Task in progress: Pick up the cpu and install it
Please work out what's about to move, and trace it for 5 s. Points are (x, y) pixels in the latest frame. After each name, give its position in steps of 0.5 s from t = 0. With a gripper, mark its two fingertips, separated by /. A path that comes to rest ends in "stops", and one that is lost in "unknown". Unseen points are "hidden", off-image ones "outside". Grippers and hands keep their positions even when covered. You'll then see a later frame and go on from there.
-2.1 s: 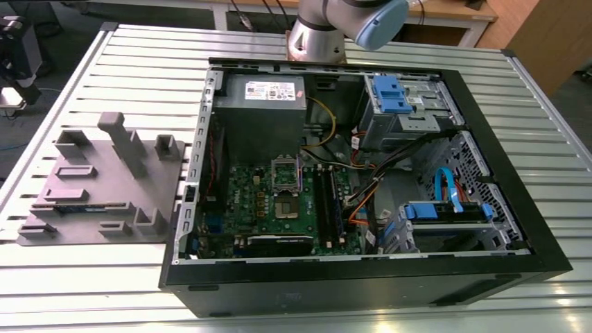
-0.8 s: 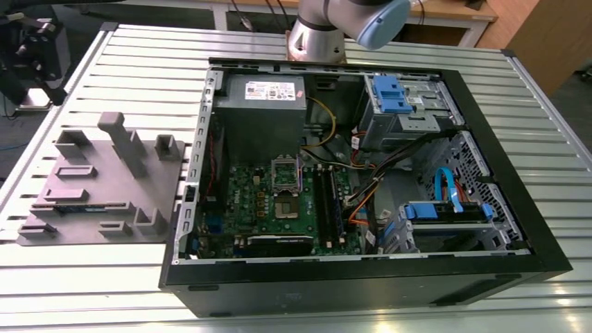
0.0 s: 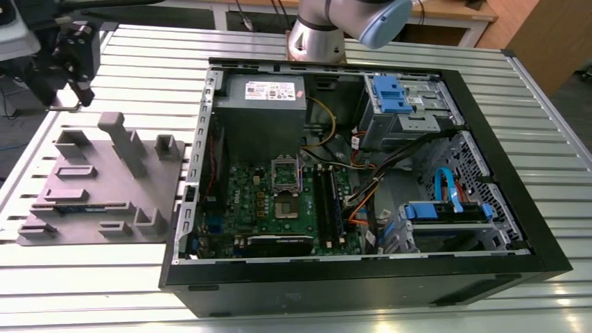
square silver CPU: (65, 100) (82, 100) (98, 100) (116, 101) (132, 102) (149, 103) (165, 103) (181, 104) (198, 104) (213, 105) (228, 105)
gripper: (89, 110)/(56, 110) (106, 110)/(73, 110) (122, 110)/(89, 110) (138, 111)/(106, 110) (155, 111)/(123, 110) (171, 111)/(139, 111) (187, 111)/(155, 111) (203, 112)/(171, 111) (218, 112)/(187, 111) (234, 112)/(203, 111) (248, 112)/(217, 112)

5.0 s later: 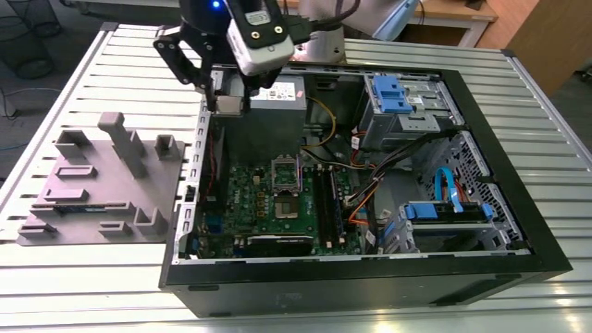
square silver CPU: (228, 105) (243, 107) (257, 107) (268, 108) (277, 109) (285, 109) (285, 114) (285, 119) (285, 124) (285, 130) (285, 131)
gripper: (248, 112)/(217, 112) (262, 113)/(232, 112) (275, 113)/(245, 112) (284, 113)/(255, 112) (295, 113)/(265, 113) (301, 114)/(272, 114) (301, 119)/(272, 118) (302, 124)/(273, 124) (302, 129)/(274, 129) (302, 134)/(274, 134) (301, 139)/(274, 139)

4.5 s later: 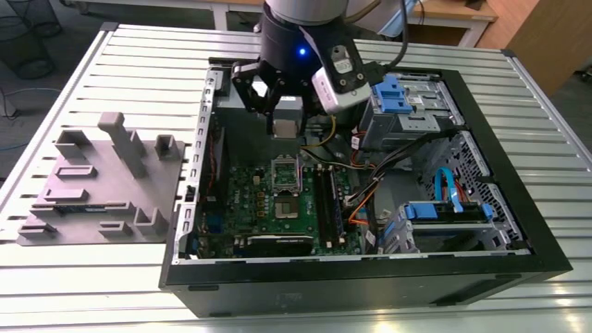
square silver CPU: (285, 130) (285, 131) (285, 133) (285, 135) (285, 137) (285, 139) (284, 145) (284, 152) (284, 159) (284, 165) (283, 170)
gripper: (302, 134)/(274, 134) (301, 139)/(274, 139) (301, 140)/(274, 140) (301, 141)/(274, 140) (301, 141)/(275, 140) (301, 143)/(275, 143) (301, 149)/(275, 148) (301, 158)/(275, 157) (301, 164)/(275, 164) (300, 170)/(275, 170) (300, 176)/(275, 176)

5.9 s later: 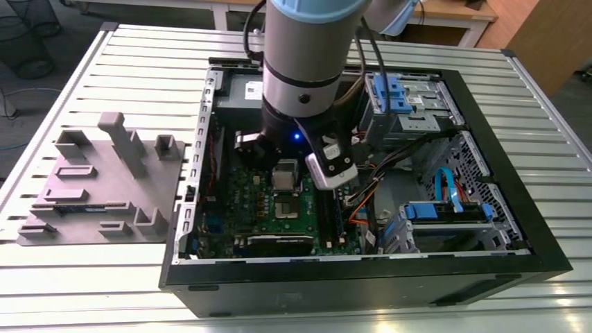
square silver CPU: (283, 180) (283, 185) (284, 190) (284, 195) (284, 198) (285, 201) (285, 204) stops
gripper: (300, 185)/(275, 185) (300, 191)/(275, 191) (300, 196)/(275, 196) (301, 200)/(277, 200) (301, 203)/(277, 203) (300, 205)/(277, 206) (301, 208)/(278, 208) stops

